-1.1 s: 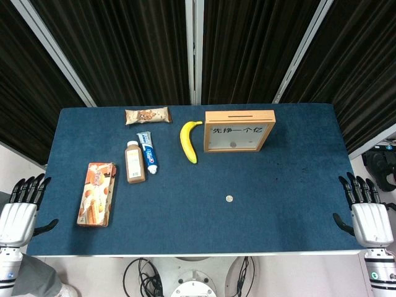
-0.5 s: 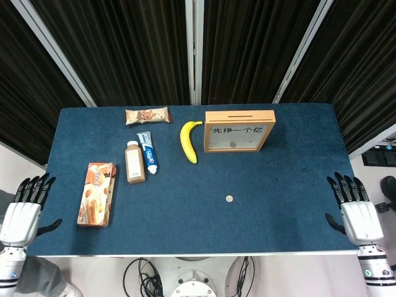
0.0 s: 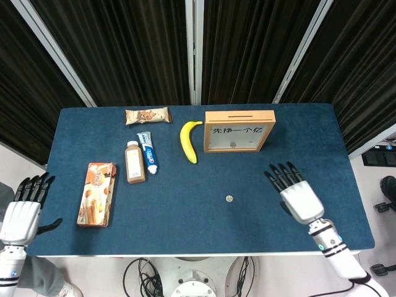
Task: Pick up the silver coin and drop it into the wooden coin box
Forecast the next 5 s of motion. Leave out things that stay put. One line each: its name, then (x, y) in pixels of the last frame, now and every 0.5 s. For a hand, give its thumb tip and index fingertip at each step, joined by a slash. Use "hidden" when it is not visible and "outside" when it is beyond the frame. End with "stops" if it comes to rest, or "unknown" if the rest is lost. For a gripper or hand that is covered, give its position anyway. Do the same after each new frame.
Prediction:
left robot hand: (62, 220)/(54, 177) (57, 221)/(48, 179) (56, 222)/(47, 179) (53, 222)/(44, 179) (52, 222)/(43, 180) (49, 223)/(39, 181) (48, 223)/(38, 181) (47, 223)/(36, 181) stops
right robot hand: (281, 203)/(265, 172) (251, 205)/(232, 178) (244, 207)/(231, 187) (240, 205)/(231, 192) (238, 205)/(229, 194) (236, 204)/(228, 194) (235, 203)/(227, 194) stops

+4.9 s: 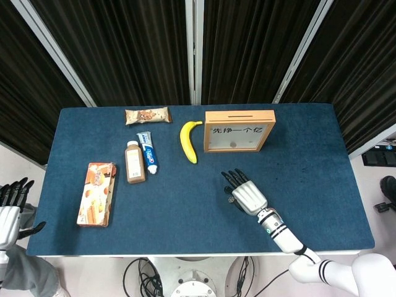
silver coin: (231, 200) (230, 200) (230, 200) (231, 199) (234, 179) (242, 139) (248, 113) (250, 114) (250, 117) (248, 117) (243, 131)
left robot hand: (45, 222)/(33, 181) (45, 223)/(33, 181) (45, 223)/(33, 181) (45, 223)/(33, 182) (46, 224)/(35, 182) (48, 224)/(39, 182) stops
right robot hand: (233, 201)/(226, 192) (231, 201)/(227, 195) (231, 201)/(228, 196) (231, 201)/(228, 196) (235, 181)/(233, 176) (244, 141)/(241, 136) (249, 116)/(247, 110) (251, 116)/(250, 110) (250, 119)/(250, 114) (249, 120)/(249, 114) (249, 119)/(250, 102)

